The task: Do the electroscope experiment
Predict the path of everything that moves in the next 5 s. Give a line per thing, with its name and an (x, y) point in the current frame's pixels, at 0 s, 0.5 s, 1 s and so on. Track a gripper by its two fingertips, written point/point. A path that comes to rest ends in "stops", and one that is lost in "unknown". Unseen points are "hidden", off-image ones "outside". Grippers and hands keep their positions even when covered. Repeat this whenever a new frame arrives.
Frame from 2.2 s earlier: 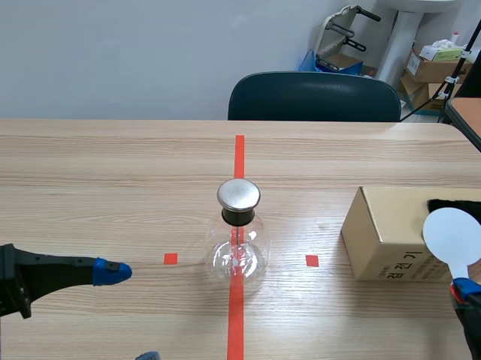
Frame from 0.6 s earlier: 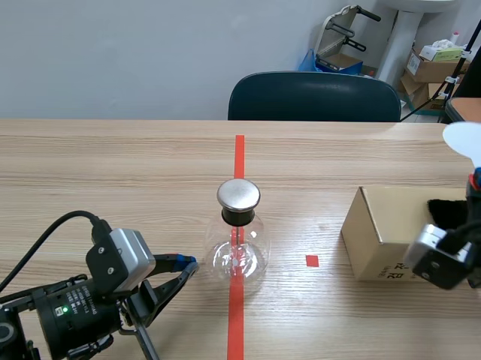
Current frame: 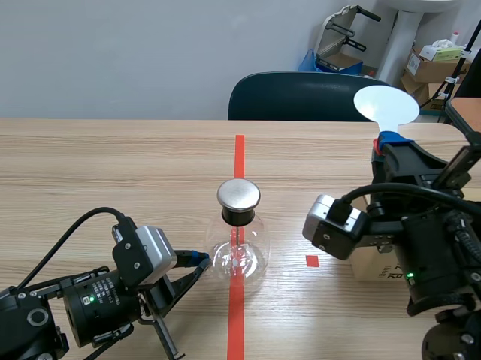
white plastic paddle: (387, 114) (360, 133) (352, 146) (344, 160) (337, 173) stops
robot's right gripper: (382, 146)/(383, 145) (353, 165)/(354, 164) (340, 196)/(340, 195) (334, 205)/(334, 204) stops

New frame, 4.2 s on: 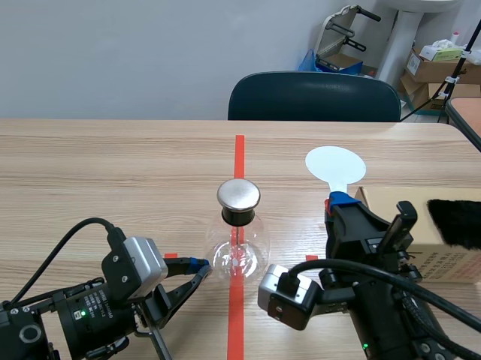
white plastic paddle: (337, 175) (337, 175) (337, 175) (332, 175) (297, 181) (241, 199) (251, 196) (315, 177) (357, 174) (341, 178) (295, 188)
robot's right gripper: (334, 206)/(334, 205) (334, 206)/(334, 205) (334, 206)/(334, 205) (334, 206)/(334, 205) (294, 215)/(294, 214) (251, 237)/(252, 236) (252, 236)/(252, 235) (321, 208)/(322, 207) (357, 204)/(357, 203) (322, 208)/(323, 207) (257, 234)/(257, 233)

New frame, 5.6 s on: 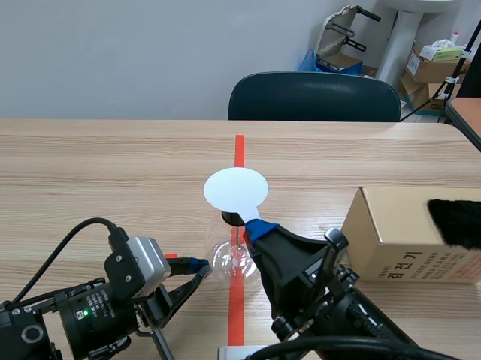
white plastic paddle: (240, 200) (288, 185) (365, 175) (372, 175) (372, 175) (372, 175) (358, 175) (304, 182) (266, 189) (253, 194) (246, 197)
robot's right gripper: (251, 237)/(252, 236) (299, 214)/(299, 213) (363, 203)/(364, 202) (364, 204)/(364, 203) (364, 204)/(364, 203) (364, 204)/(364, 203) (364, 204)/(364, 203) (305, 212)/(305, 211) (261, 231)/(261, 230) (257, 234)/(257, 233) (257, 234)/(257, 233)

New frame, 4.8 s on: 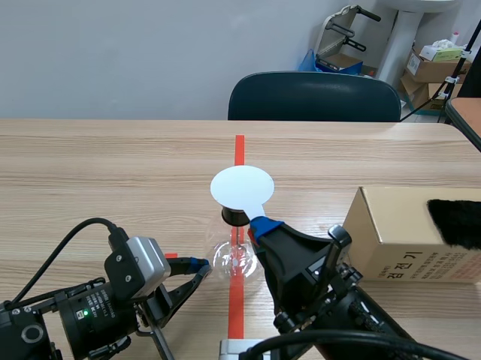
white plastic paddle: (246, 197) (246, 197) (246, 197) (246, 197) (246, 197) (246, 197) (249, 196) (282, 187) (361, 175) (357, 176) (285, 184)
robot's right gripper: (257, 234)/(257, 233) (257, 234)/(257, 233) (257, 234)/(257, 233) (257, 234)/(257, 233) (257, 234)/(257, 233) (257, 234)/(257, 233) (257, 234)/(257, 233) (287, 219)/(287, 218) (360, 204)/(361, 203) (355, 204)/(355, 203) (285, 219)/(285, 218)

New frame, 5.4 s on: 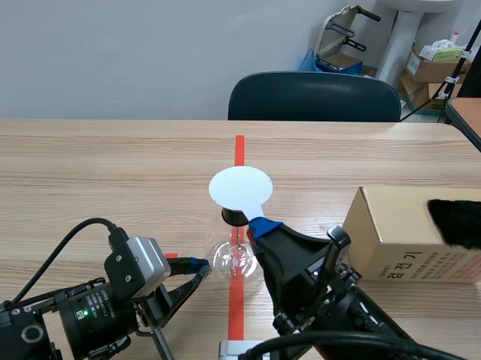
white plastic paddle: (244, 198) (274, 189) (304, 179) (315, 178) (325, 176) (249, 196) (238, 202) (297, 185) (339, 175) (350, 175) (350, 175)
robot's right gripper: (256, 234)/(256, 233) (252, 237)/(252, 236) (306, 212)/(306, 211) (367, 204)/(367, 203) (323, 208)/(323, 207) (259, 233)/(259, 232) (249, 239)/(249, 238) (283, 220)/(284, 219) (345, 205)/(345, 204) stops

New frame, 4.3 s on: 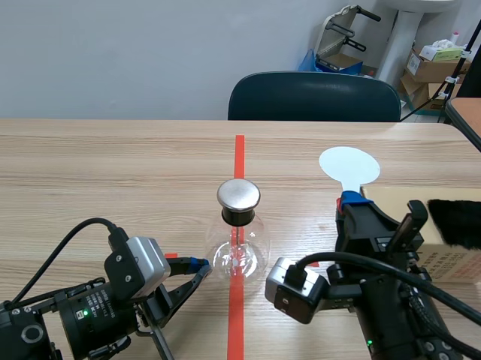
white plastic paddle: (350, 175) (350, 175) (350, 175) (350, 175) (354, 179) (373, 199) (392, 220) (407, 233) (413, 234) stops
robot's left gripper: (208, 267)/(208, 267) (208, 267)/(208, 267) (208, 267)/(208, 267) (208, 267)/(208, 267) (208, 266)/(208, 266) (193, 260)/(202, 273) (154, 273)/(169, 318) (143, 285)/(157, 342) (129, 272)/(145, 334) (122, 263)/(138, 337) (122, 259)/(138, 332)
robot's right gripper: (345, 205)/(346, 204) (345, 205)/(346, 204) (345, 205)/(346, 204) (345, 205)/(346, 204) (344, 205)/(344, 204) (384, 235)/(385, 234) (426, 238)/(427, 237) (412, 266)/(413, 265) (414, 269)/(414, 269) (402, 292)/(427, 239) (402, 292)/(427, 239)

